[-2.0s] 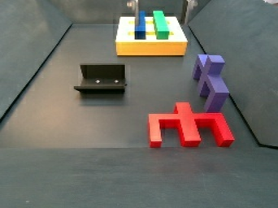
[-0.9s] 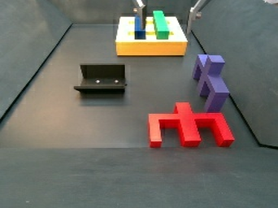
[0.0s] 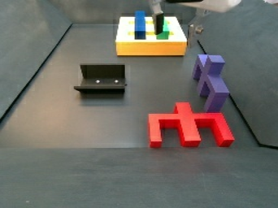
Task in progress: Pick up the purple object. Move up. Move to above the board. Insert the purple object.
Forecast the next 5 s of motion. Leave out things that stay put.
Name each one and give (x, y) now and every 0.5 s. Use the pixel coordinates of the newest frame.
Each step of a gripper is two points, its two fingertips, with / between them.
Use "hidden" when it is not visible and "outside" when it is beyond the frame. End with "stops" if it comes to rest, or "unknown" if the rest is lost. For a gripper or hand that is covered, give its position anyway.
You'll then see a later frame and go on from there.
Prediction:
purple three-pronged block: (211, 82) (211, 82) (211, 82) (211, 82) (211, 82) (211, 82) (212, 82) (213, 82) (214, 80) (217, 72) (229, 41)
gripper: (158, 32)/(189, 44) (176, 44)/(199, 59) (194, 53)/(212, 71) (206, 57)/(219, 76) (204, 58)/(216, 77) (205, 58)/(215, 78) (209, 63)/(213, 72) (210, 63)/(215, 72) (209, 63)/(213, 71) (208, 60)/(212, 69) (223, 21)/(228, 29)

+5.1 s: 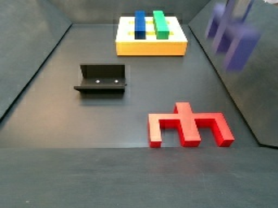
purple three-pronged block: (232, 32) (235, 1) hidden hidden hidden hidden hidden hidden hidden (147, 0) (148, 0)
gripper: (230, 6)/(236, 12) outside outside outside outside outside outside outside outside outside outside

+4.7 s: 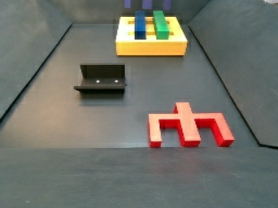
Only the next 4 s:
purple three-pronged block: (147, 0) (148, 0) (149, 2) (151, 3) (150, 7) (149, 10) stops
gripper: outside outside outside outside outside outside stops

